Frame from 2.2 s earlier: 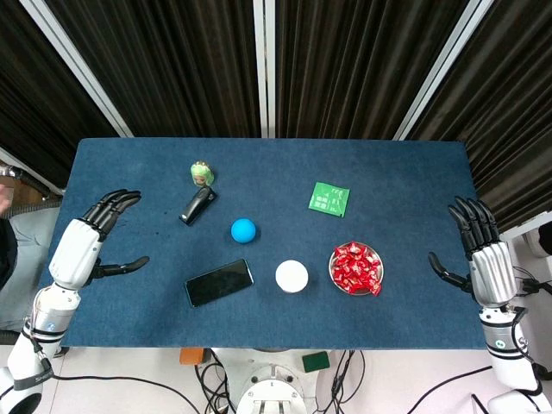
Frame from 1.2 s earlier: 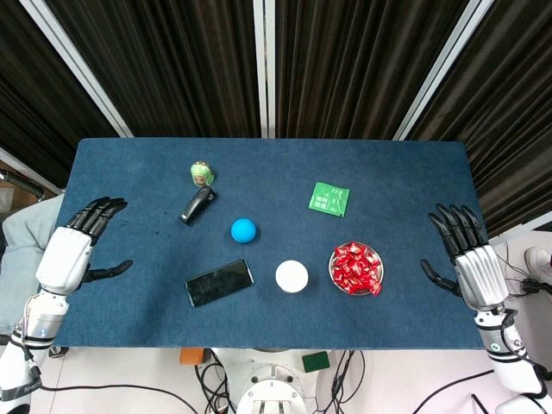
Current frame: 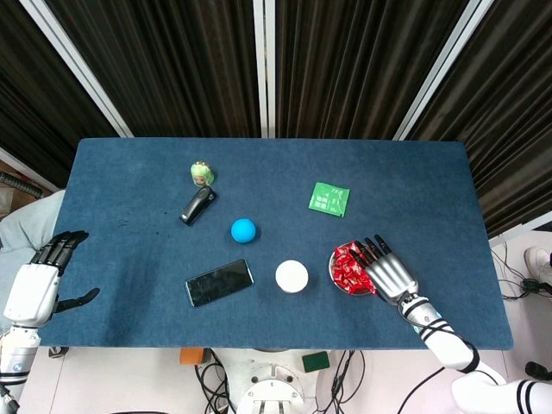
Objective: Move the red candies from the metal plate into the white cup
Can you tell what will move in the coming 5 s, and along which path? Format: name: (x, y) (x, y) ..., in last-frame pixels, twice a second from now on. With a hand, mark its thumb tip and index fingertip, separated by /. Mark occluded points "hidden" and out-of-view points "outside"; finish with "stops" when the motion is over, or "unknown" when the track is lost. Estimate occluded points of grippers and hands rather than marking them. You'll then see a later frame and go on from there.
red wrapped candy 1: (369, 284) (368, 283) (363, 280) (358, 275) (356, 273) (355, 271) (354, 270) (354, 269) (355, 263) (343, 263) (325, 266)
right robot hand: (373, 287)/(349, 250) (371, 287)/(348, 250) (367, 283)/(347, 251) (362, 279)/(346, 254) (360, 276)/(348, 257) (358, 274)/(350, 260) (357, 272)/(351, 262) (357, 271)/(352, 262) (357, 265)/(353, 255) (344, 262)/(339, 252) (324, 263)/(317, 253)

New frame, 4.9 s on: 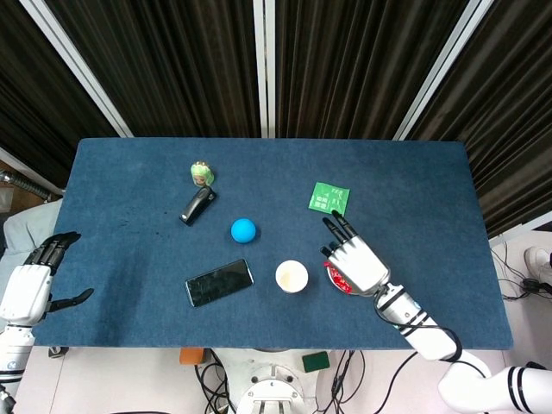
red wrapped candy 1: (329, 264) (298, 276) (283, 278) (285, 280) (288, 281) stops
left robot hand: (93, 290)/(80, 235) (86, 292)/(72, 236) stops
right robot hand: (329, 261)/(322, 251) (295, 273)/(288, 265) (282, 275)/(274, 267) (283, 277)/(276, 269) (286, 277)/(279, 268) (287, 278)/(279, 268) (288, 278)/(278, 265) (326, 260)/(315, 243) (357, 256)/(347, 235) (364, 267)/(357, 248) (364, 270)/(357, 255)

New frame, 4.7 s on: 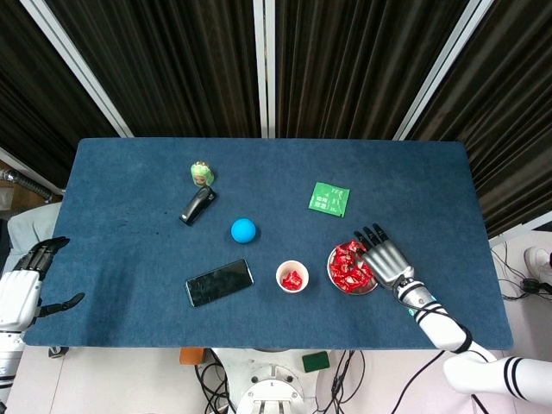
red wrapped candy 2: (365, 268) (362, 268) (361, 267) (360, 265) (344, 262) (308, 270) (294, 279) stops
right robot hand: (365, 269)/(358, 252) (363, 271)/(357, 257) (363, 271)/(357, 258) (362, 268)/(357, 257) (344, 262)/(337, 250) (307, 268)/(299, 256) (292, 273)/(280, 259) (318, 261)/(305, 242) (340, 256)/(328, 238) (345, 260)/(336, 244) (345, 261)/(338, 246)

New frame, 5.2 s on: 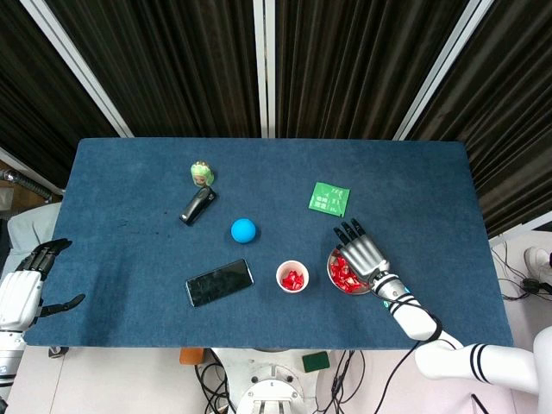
red wrapped candy 3: (342, 260) (341, 254) (336, 255) (313, 265) (292, 277) stops
right robot hand: (345, 260)/(337, 247) (342, 259)/(335, 248) (337, 258)/(330, 247) (314, 263)/(306, 252) (292, 274)/(282, 263) (299, 273)/(281, 253) (344, 267)/(330, 246) (362, 277)/(351, 257) (366, 281)/(356, 261) (364, 279)/(353, 261) (361, 277)/(352, 262)

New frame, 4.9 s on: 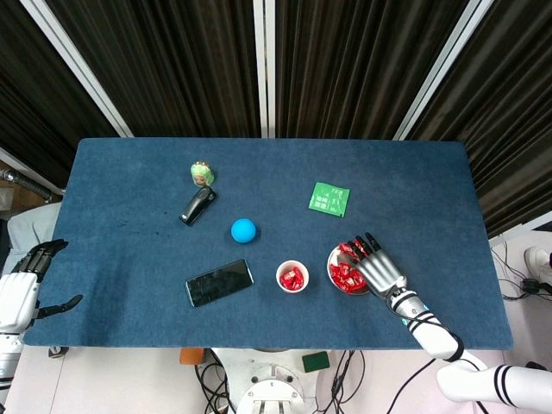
red wrapped candy 4: (356, 274) (356, 273) (355, 265) (311, 269) (291, 275) stops
right robot hand: (361, 278)/(352, 261) (359, 274)/(352, 263) (357, 265)/(350, 252) (311, 265)/(303, 254) (292, 270)/(282, 258) (319, 258)/(306, 241) (348, 247)/(335, 226) (350, 250)/(340, 230) (350, 251)/(341, 235) (347, 251)/(340, 238) (344, 253)/(337, 241)

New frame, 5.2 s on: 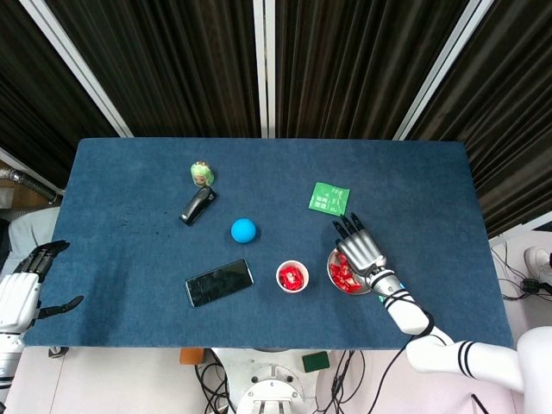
red wrapped candy 5: (342, 255) (335, 254) (296, 270) (287, 276) (292, 275) stops
right robot hand: (342, 254)/(336, 241) (334, 250)/(327, 238) (297, 265)/(288, 254) (293, 273)/(282, 260) (323, 269)/(308, 249) (347, 271)/(335, 252) (347, 277)/(334, 259) (352, 277)/(339, 258) (356, 272)/(345, 253) (355, 269)/(346, 251) (352, 265)/(345, 250)

